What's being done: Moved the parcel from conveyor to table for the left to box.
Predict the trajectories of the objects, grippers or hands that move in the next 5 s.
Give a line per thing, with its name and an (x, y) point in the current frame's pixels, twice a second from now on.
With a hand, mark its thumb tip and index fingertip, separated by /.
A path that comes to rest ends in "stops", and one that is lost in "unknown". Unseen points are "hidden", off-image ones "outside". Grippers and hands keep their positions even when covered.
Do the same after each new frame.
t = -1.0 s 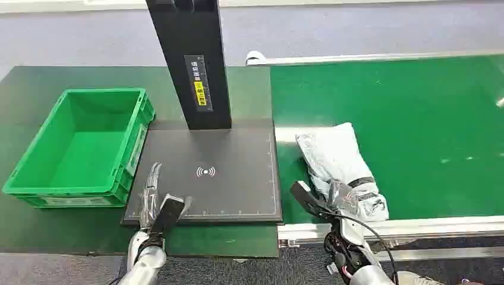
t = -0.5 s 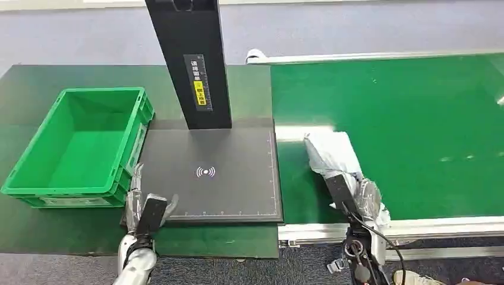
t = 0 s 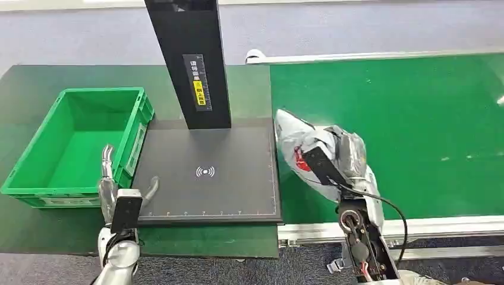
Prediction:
white plastic mailer parcel: (328, 163) (289, 155) (248, 154) (234, 163) (235, 165) (235, 165) (237, 166) (243, 168) (248, 169) (223, 164) (177, 142)
white mailer parcel with red marks: hidden hidden hidden hidden hidden hidden (502, 127) (500, 131) (498, 136) (496, 141) (495, 145)
left robot hand: (156, 178)/(109, 146) (143, 174)/(93, 144) (131, 168)/(75, 140) (133, 168)/(79, 139) (138, 168)/(86, 135) (174, 175)/(140, 135) (203, 180)/(185, 139) (222, 180)/(214, 150) (236, 180)/(239, 161) (210, 162)/(205, 144) (167, 138)/(153, 113)
right robot hand: (308, 147)/(331, 130) (261, 144)/(278, 126) (218, 148)/(231, 136) (202, 168)/(209, 153) (243, 126)/(239, 98) (293, 134)/(293, 112) (326, 142)/(329, 123) (333, 148)/(337, 129) (339, 154)/(344, 135) (345, 157)/(350, 138) (351, 162)/(358, 143)

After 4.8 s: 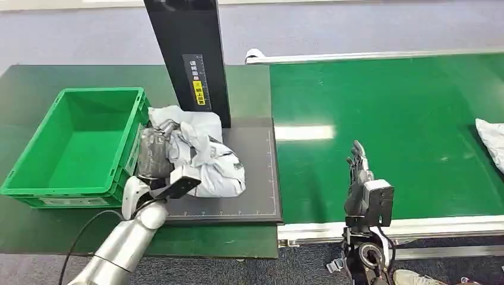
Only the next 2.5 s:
white plastic mailer parcel: (196, 153) (147, 127) (100, 126) (52, 126) (67, 139) (76, 149)
white mailer parcel with red marks: (495, 143) (494, 147) (492, 152) (490, 157) (488, 161) (486, 164)
left robot hand: (187, 147)/(177, 124) (137, 124)/(117, 97) (88, 122)/(69, 106) (40, 119)/(21, 115) (49, 120)/(5, 94) (84, 137)/(40, 98)
right robot hand: (349, 160)/(356, 141) (354, 165)/(361, 146) (350, 165)/(357, 146) (347, 165)/(353, 147) (346, 164)/(351, 146) (324, 168)/(326, 150)

